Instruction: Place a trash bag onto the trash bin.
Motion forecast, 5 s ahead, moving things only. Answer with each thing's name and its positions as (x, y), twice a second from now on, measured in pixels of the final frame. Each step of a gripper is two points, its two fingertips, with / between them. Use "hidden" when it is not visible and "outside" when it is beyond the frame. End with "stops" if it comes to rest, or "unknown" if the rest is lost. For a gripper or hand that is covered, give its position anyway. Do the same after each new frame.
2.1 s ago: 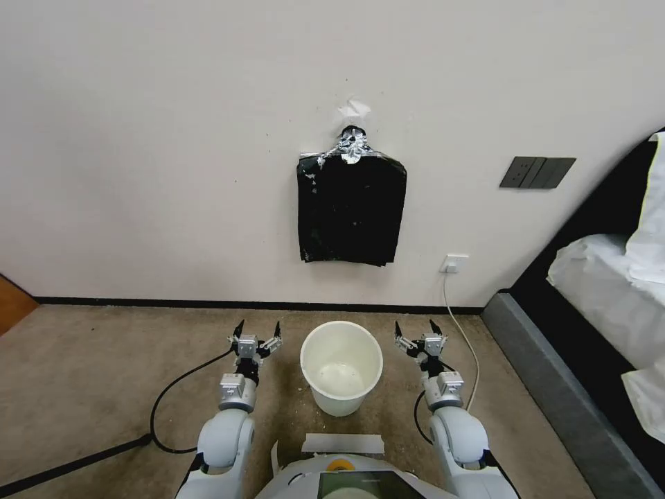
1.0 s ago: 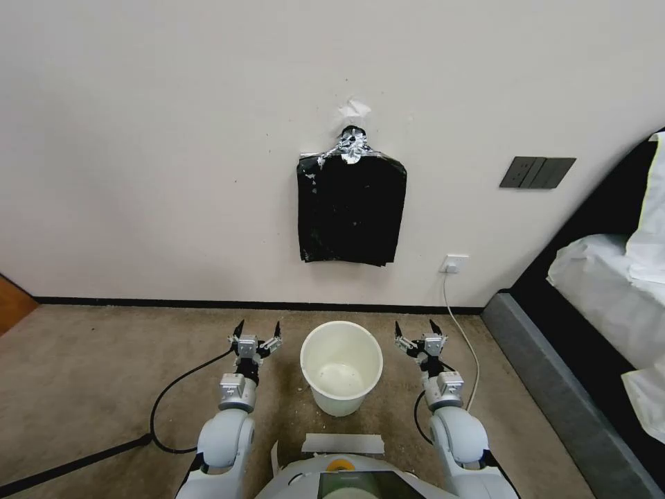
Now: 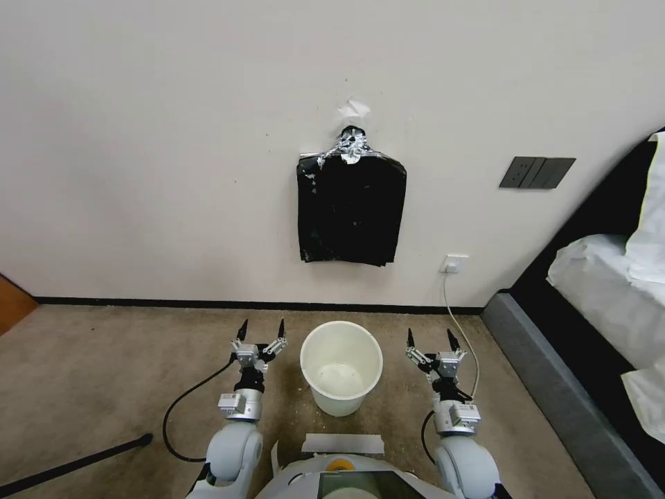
robot's left gripper: (248, 321)/(283, 320) (236, 325)/(272, 325) (231, 333)/(268, 331) (221, 332)/(259, 328) (221, 333)/(259, 329) (221, 334)/(260, 330) (220, 334)/(259, 330) (221, 334)/(260, 329) (225, 334)/(263, 330) (228, 332)/(266, 329) (231, 331)/(270, 328)
robot's right gripper: (445, 329)/(407, 328) (420, 291)/(390, 290) (383, 207)/(373, 184) (367, 183)/(361, 155) (357, 166)/(351, 136) (349, 153)/(344, 133) (348, 141)/(347, 138) (348, 159)/(348, 159) (341, 205)/(341, 205) (341, 234)/(341, 234) (339, 257)/(339, 257)

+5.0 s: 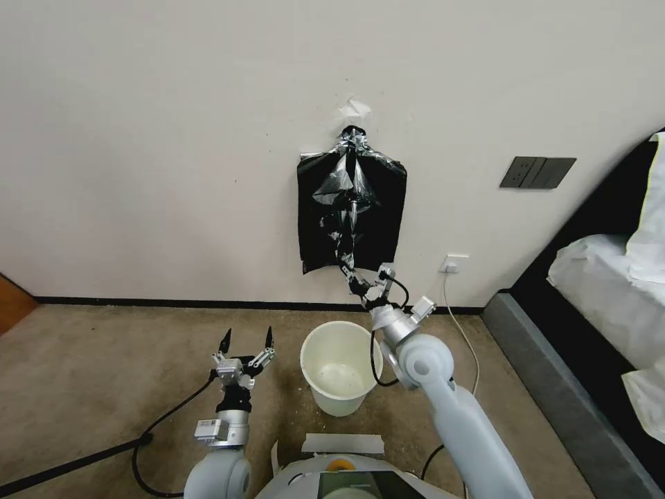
robot's left gripper: (231, 331)/(270, 328) (236, 330)/(275, 327) (239, 327)/(278, 326) (243, 323)/(282, 322) (246, 319)/(285, 320) (247, 278)/(291, 289) (266, 225)/(306, 253) (306, 211)/(334, 246) (326, 221)/(344, 257) (306, 220)/(322, 254) (314, 226)/(326, 244)
robot's right gripper: (339, 257)/(339, 257) (338, 280)/(338, 280) (338, 295)/(338, 295) (339, 297)/(339, 297) (338, 299)/(338, 299) (348, 259)/(348, 259) (341, 261)/(341, 261) (351, 262)/(351, 262) (354, 262)/(354, 262) stops

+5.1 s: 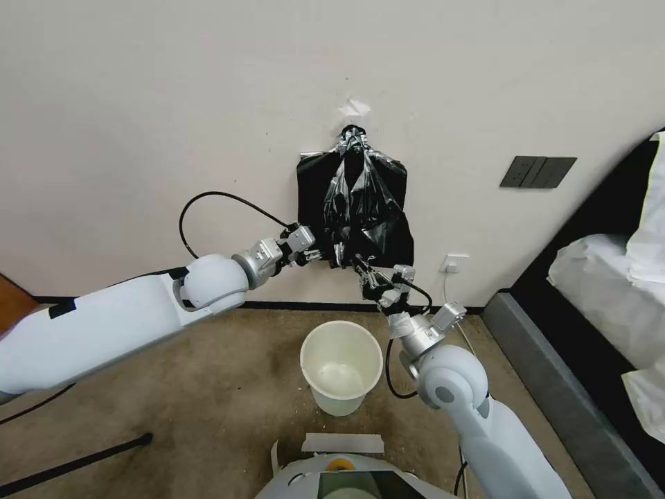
robot's left gripper: (316, 225)/(330, 244) (321, 224)/(346, 254) (321, 231)/(344, 255) (321, 238)/(332, 247) (323, 238)/(323, 238) (315, 224)/(315, 224) (317, 222)/(317, 222) (322, 222)/(322, 222) (324, 221)/(324, 221) (323, 223)/(323, 223) (319, 226)/(319, 226)
robot's right gripper: (353, 257)/(353, 257) (354, 260)/(354, 260) (357, 258)/(356, 258) (356, 256)/(356, 256) (361, 253)/(361, 253) (382, 263)/(369, 265) (402, 227)/(367, 246) (381, 211)/(349, 238) (379, 221)/(354, 250) (397, 204)/(375, 229) (386, 203)/(378, 212)

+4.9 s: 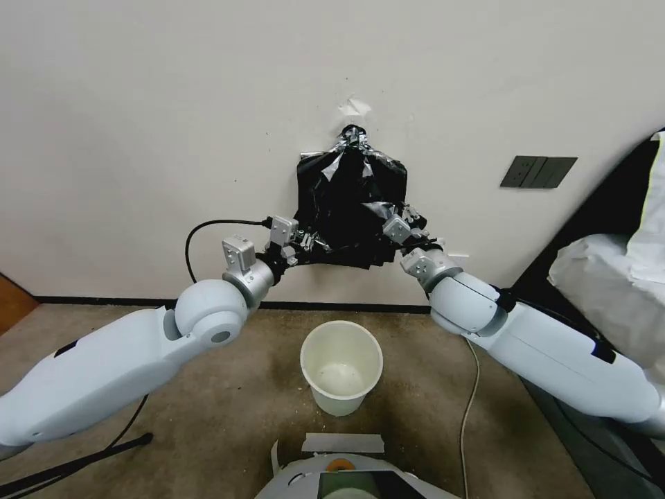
black plastic trash bag: (351, 211) (349, 212) (350, 217) (341, 261) (340, 297) (347, 319) (353, 331) (350, 339) (347, 354) (346, 359) (345, 365)
robot's left gripper: (319, 226)/(320, 226) (310, 228)/(310, 228) (303, 243)/(303, 243) (305, 256)/(305, 256) (315, 274)/(315, 274) (327, 301)/(327, 301) (318, 317)/(318, 317) (315, 340)/(316, 340) (311, 356)/(311, 356) (304, 369)/(305, 370) (303, 381)/(303, 381)
robot's right gripper: (390, 201)/(379, 212) (380, 215)/(380, 215) (380, 232)/(379, 232) (373, 259)/(373, 259) (383, 289)/(383, 289) (393, 310)/(393, 310) (385, 332)/(385, 332) (381, 358)/(381, 358) (374, 367)/(374, 367) (379, 382)/(379, 382) (375, 390)/(375, 390)

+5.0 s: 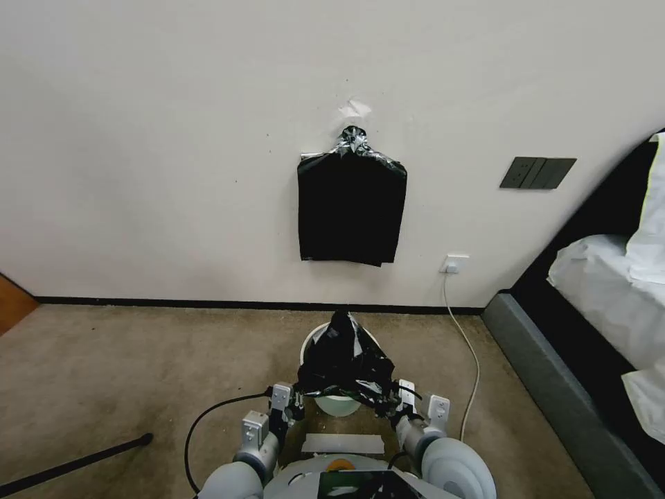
robot's left gripper: (303, 381)/(303, 381) (302, 385)/(302, 385) (299, 380)/(299, 380) (294, 378)/(297, 379) (279, 378)/(300, 382) (267, 376)/(300, 384) (259, 368)/(292, 377) (242, 350)/(278, 356) (232, 344)/(271, 350) stops
robot's right gripper: (375, 390)/(375, 390) (374, 398)/(373, 398) (372, 397)/(372, 397) (376, 401)/(371, 400) (390, 405)/(368, 401) (398, 408)/(364, 405) (400, 392)/(364, 397) (393, 342)/(359, 353) (391, 292)/(369, 302) (373, 311)/(357, 323) (361, 321)/(349, 333)

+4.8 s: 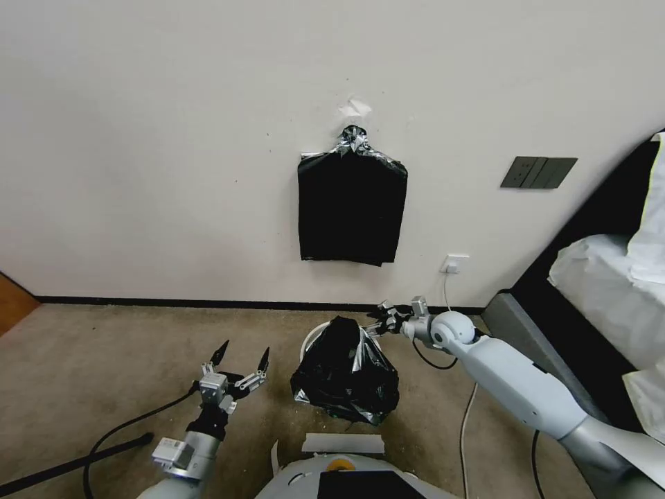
black plastic trash bag: (346, 374) (346, 376) (346, 377) (341, 372) (331, 353) (328, 351) (326, 360) (325, 367) stops
white plastic trash bin: (341, 368) (341, 369) (341, 369) (341, 364) (339, 351) (339, 354) (338, 362) stops
robot's left gripper: (229, 343)/(268, 349) (231, 341)/(270, 347) (231, 340)/(270, 346) (229, 337)/(267, 340) (233, 331)/(271, 334) (233, 331)/(270, 333) (235, 333)/(272, 335) (240, 335)/(277, 338) (268, 358)/(304, 357) (280, 361)/(311, 355) (286, 358)/(315, 351)
robot's right gripper: (366, 315)/(351, 329) (356, 326)/(349, 333) (353, 330)/(352, 331) (364, 333)/(363, 334) (371, 324)/(369, 323) (380, 337)/(378, 336) (375, 348)/(373, 347) (384, 348)/(371, 341) (402, 346)/(373, 338) (402, 340)/(371, 337) (379, 325)/(348, 328)

